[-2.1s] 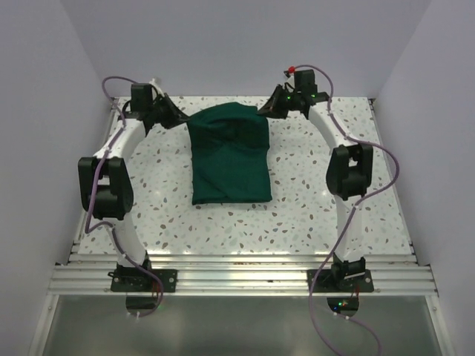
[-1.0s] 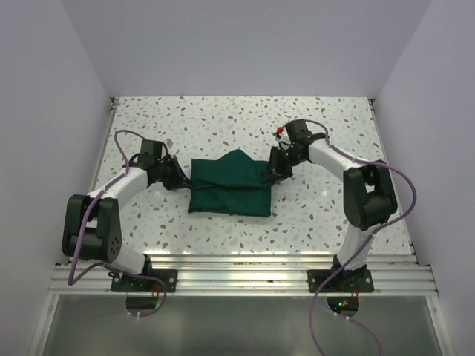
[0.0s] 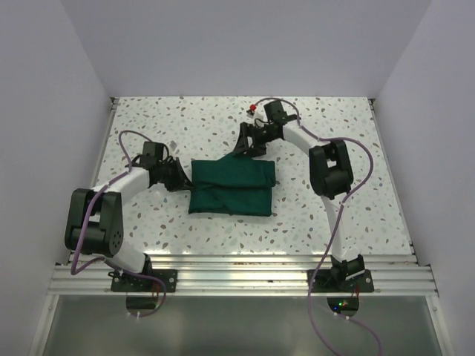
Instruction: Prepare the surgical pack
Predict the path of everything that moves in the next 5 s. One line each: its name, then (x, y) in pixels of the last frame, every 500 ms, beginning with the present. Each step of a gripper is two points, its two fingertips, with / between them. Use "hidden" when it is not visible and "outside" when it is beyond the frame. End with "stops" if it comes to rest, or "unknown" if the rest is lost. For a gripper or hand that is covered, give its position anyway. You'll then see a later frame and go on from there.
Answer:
dark green surgical drape: (232, 185) (232, 185) (232, 184) (231, 191) (232, 194) (233, 195) (233, 195) (233, 195) (232, 194) (230, 193) (217, 182)
robot's left gripper: (193, 187)/(193, 187) (193, 187)/(193, 187) (187, 191)/(191, 189) (170, 186)/(177, 182) (195, 177)/(195, 177) (201, 182)/(201, 182) (222, 162)/(222, 161) (202, 163)/(202, 163) (178, 169)/(179, 168) (169, 186)/(175, 184) (182, 188)/(193, 188)
robot's right gripper: (232, 155)/(243, 158) (230, 158)/(234, 159) (230, 152)/(231, 152) (236, 234)/(241, 234) (251, 188)/(255, 189) (262, 193)/(262, 193) (234, 161)/(234, 161) (261, 165)/(262, 165) (282, 178)/(283, 178) (267, 195)/(268, 196) (237, 147)/(240, 149)

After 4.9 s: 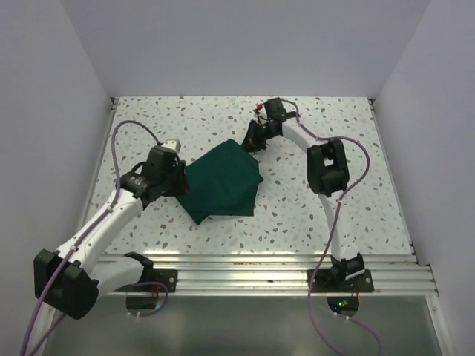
robot's left gripper: (178, 189)/(189, 188) (210, 193)/(221, 198) (209, 199)/(221, 208) (205, 204)/(212, 210) (207, 206)/(207, 206) (209, 202)/(209, 202) (208, 200)/(208, 200) (209, 198)/(209, 198) (211, 199)/(211, 199) (210, 200)/(210, 200) (211, 203)/(211, 203)
robot's right gripper: (239, 152)/(240, 153) (273, 154)/(292, 164) (277, 190)/(296, 200) (270, 193)/(289, 201) (263, 196)/(282, 203) (253, 192)/(263, 199) (235, 195)/(237, 197) (222, 187)/(223, 188) (221, 183)/(222, 184) (230, 185)/(230, 185) (230, 178)/(230, 178)

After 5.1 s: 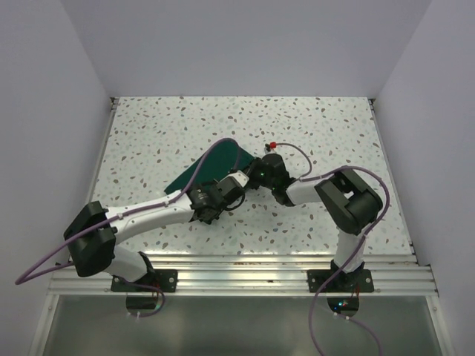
dark green surgical drape: (211, 180) (210, 182) (214, 183) (216, 184) (216, 184) (218, 185) (217, 187) (216, 188) (214, 187) (210, 175) (200, 155)
robot's left gripper: (211, 204)/(211, 204) (209, 203)/(218, 210) (216, 177)/(216, 177) (225, 191)/(225, 191) (223, 192)/(223, 192) (218, 207)/(218, 207) (215, 210)/(215, 210) (209, 189)/(210, 189) (195, 182)/(198, 182) (187, 179)/(192, 179) (189, 184)/(195, 184)
robot's right gripper: (232, 176)/(232, 176) (244, 188)/(244, 188) (236, 159)/(236, 159) (237, 185)/(237, 185) (239, 173)/(239, 173) (249, 179)/(249, 179) (262, 175)/(262, 175) (251, 209)/(251, 209) (235, 217)/(235, 217) (221, 201)/(221, 201) (231, 175)/(231, 175)

